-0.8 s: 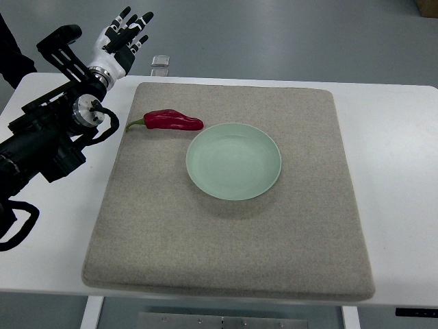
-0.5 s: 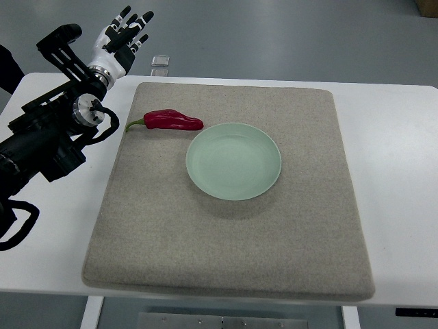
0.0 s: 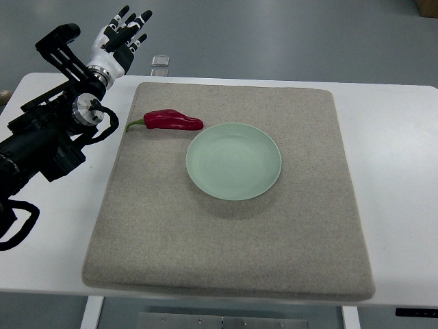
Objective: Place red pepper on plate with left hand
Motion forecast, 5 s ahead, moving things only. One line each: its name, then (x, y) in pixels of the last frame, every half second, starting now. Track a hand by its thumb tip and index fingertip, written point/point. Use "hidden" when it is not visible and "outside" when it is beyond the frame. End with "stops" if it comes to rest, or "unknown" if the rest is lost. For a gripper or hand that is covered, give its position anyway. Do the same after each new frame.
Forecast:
black and white robot hand: (150, 12)/(127, 7) (157, 20)/(133, 9) (172, 50)/(157, 23) (181, 94)/(182, 54) (176, 130)/(194, 87) (170, 134)/(193, 94) (166, 142)/(193, 103) (167, 143)/(191, 112) (169, 139)/(187, 120) (169, 132)/(182, 124) (170, 127)/(183, 119)

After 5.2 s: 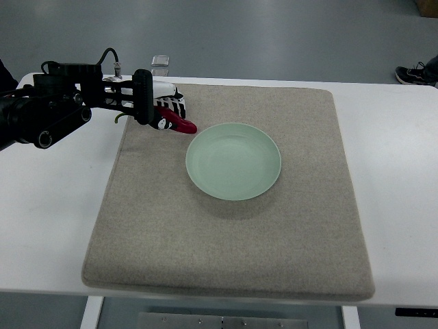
red pepper: (164, 119) (176, 109) (202, 124) (227, 139) (231, 146) (231, 148) (234, 144) stops
black and white robot hand: (171, 125)/(183, 117) (184, 117)/(197, 108) (209, 133)/(222, 125) (233, 150)/(248, 142) (237, 157)/(255, 147) (236, 160)/(264, 134) (224, 121)/(248, 71) (199, 33)/(169, 4) (181, 14)/(156, 2) (165, 1)/(142, 0) (164, 11)/(143, 0)

